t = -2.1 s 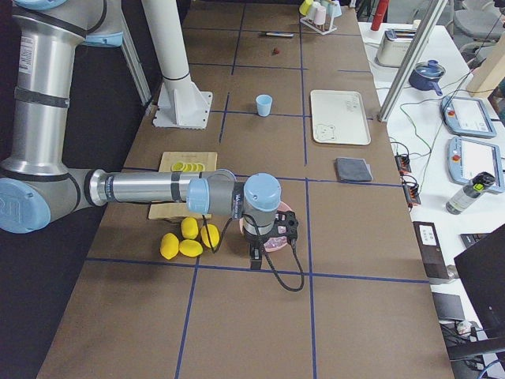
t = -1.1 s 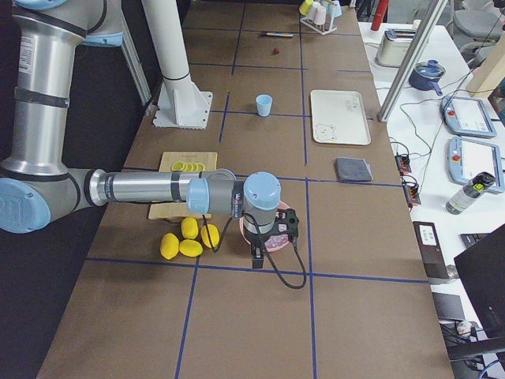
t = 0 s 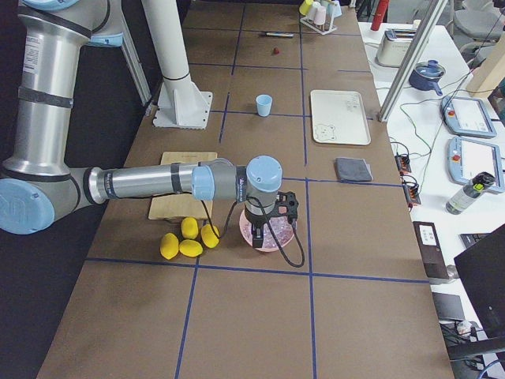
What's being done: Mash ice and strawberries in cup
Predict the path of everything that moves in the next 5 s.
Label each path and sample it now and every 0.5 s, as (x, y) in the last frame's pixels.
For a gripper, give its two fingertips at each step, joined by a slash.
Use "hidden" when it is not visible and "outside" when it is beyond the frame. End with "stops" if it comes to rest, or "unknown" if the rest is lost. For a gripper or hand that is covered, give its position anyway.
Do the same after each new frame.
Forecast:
clear ice cube: hidden (256, 220) (256, 220) (256, 220) (256, 220) (256, 220) (256, 220) (256, 219) (256, 217) (257, 198) (260, 158)
robot's right gripper: (255, 218)/(256, 244) (260, 198)/(254, 221) (266, 201)/(255, 220) (270, 202)/(256, 218) (269, 208)/(254, 222) (268, 213)/(254, 225) (268, 213)/(255, 225) (272, 215)/(259, 226) (272, 217)/(262, 225) (271, 211)/(267, 214) (271, 170)/(268, 174)

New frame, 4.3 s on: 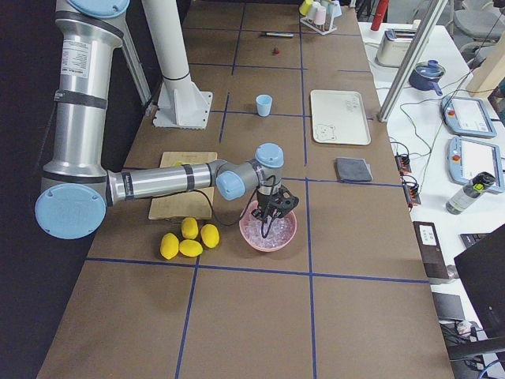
clear ice cube: (256, 216) (259, 176) (261, 136) (263, 101) (264, 92) (264, 88) (262, 92) hidden hidden hidden hidden
robot's right gripper: (269, 218)/(265, 221) (272, 191)/(269, 195) (269, 140)/(266, 144) (270, 96)/(267, 100) (274, 86)/(271, 89) (270, 87)/(267, 90) (267, 91)/(265, 94) (270, 88)/(261, 97) (267, 89)/(259, 98) (273, 98)/(264, 108) (272, 136)/(265, 148)

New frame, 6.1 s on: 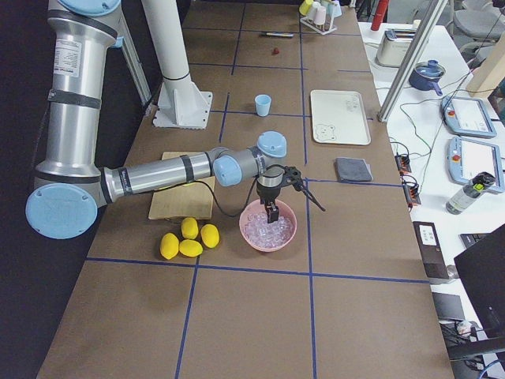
clear ice cube: (269, 240) (269, 240) (269, 240) (269, 240) (269, 238) (270, 232) (270, 207) (270, 165) (266, 121) (260, 105) hidden
robot's right gripper: (263, 204)/(270, 221) (260, 212)/(269, 232) (258, 222)/(266, 241) (258, 225)/(265, 242) (259, 225)/(265, 240) (261, 230)/(263, 236) (264, 208)/(266, 213) (269, 158)/(270, 163) (267, 110)/(266, 114) (263, 97)/(262, 100) (262, 94)/(261, 98)

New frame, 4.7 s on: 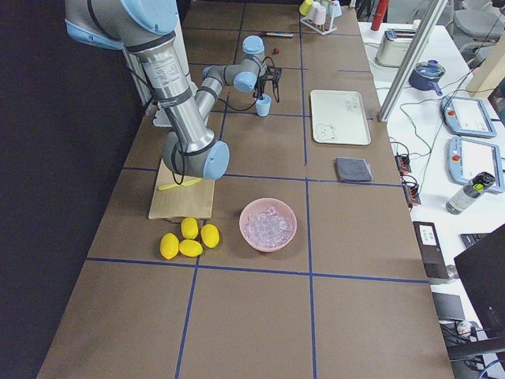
robot's right gripper: (262, 95)/(261, 99) (263, 94)/(262, 98) (264, 92)/(261, 100) (265, 88)/(261, 99) (266, 98)/(261, 114) (266, 138)/(267, 155) (276, 178)/(282, 196) (279, 205)/(287, 225) (275, 208)/(283, 229) (274, 213)/(281, 233) (273, 217)/(279, 235)

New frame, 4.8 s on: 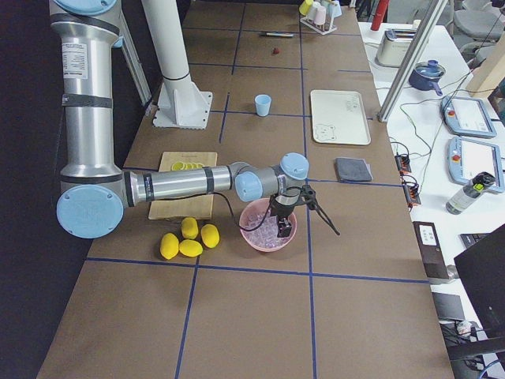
clear ice cube: (283, 236) (283, 227) (283, 217) (282, 200) (276, 140) (273, 106) hidden hidden hidden hidden hidden
robot's left gripper: outside outside outside outside outside outside outside outside/(273, 1) outside/(273, 3) (274, 3)/(273, 9) (276, 19)/(274, 25)
robot's right gripper: (273, 216)/(280, 235) (273, 220)/(278, 235) (274, 225)/(276, 230) (279, 195)/(281, 199) (284, 132)/(283, 136) (271, 95)/(269, 98) (267, 90)/(266, 93) (264, 93)/(263, 96) (264, 90)/(260, 100) (269, 86)/(261, 101) (269, 117)/(264, 134)

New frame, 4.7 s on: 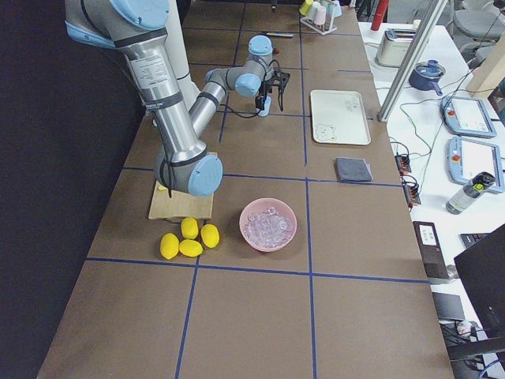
red strawberry: (275, 51) (275, 51) (275, 51) (275, 51) (275, 51) (275, 51) (275, 51) (276, 52) (278, 52) (272, 69) (266, 86)
robot's left gripper: (274, 9)/(273, 14) (277, 27)/(275, 32) (281, 40)/(278, 47) (280, 45)/(277, 52) (279, 47)/(276, 53) (279, 47)/(276, 54) (277, 48)/(274, 55) (277, 50)/(275, 55) (278, 53)/(277, 55) (279, 67)/(279, 69) (267, 88)/(267, 89)
robot's right gripper: (270, 94)/(263, 110) (267, 134)/(265, 152) (263, 158)/(263, 178) stops

